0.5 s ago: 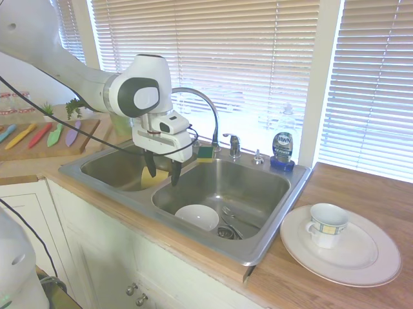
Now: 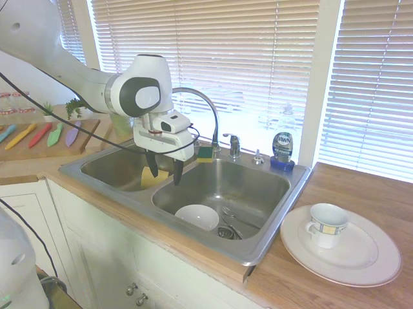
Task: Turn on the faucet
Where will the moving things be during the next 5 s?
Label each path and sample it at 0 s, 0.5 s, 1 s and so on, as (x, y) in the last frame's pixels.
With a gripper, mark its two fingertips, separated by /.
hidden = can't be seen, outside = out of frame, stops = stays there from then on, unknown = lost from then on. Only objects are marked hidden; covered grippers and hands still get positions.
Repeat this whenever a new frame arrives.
gripper: (178, 185)/(158, 176) (181, 184)/(161, 176) (181, 182)/(169, 177) (201, 164)/(200, 164) (217, 153)/(217, 153) (225, 146)/(225, 146) (231, 135)/(231, 135) (230, 132)/(230, 132) (220, 160)/(220, 160) (198, 170)/(198, 170) (174, 179)/(174, 179)

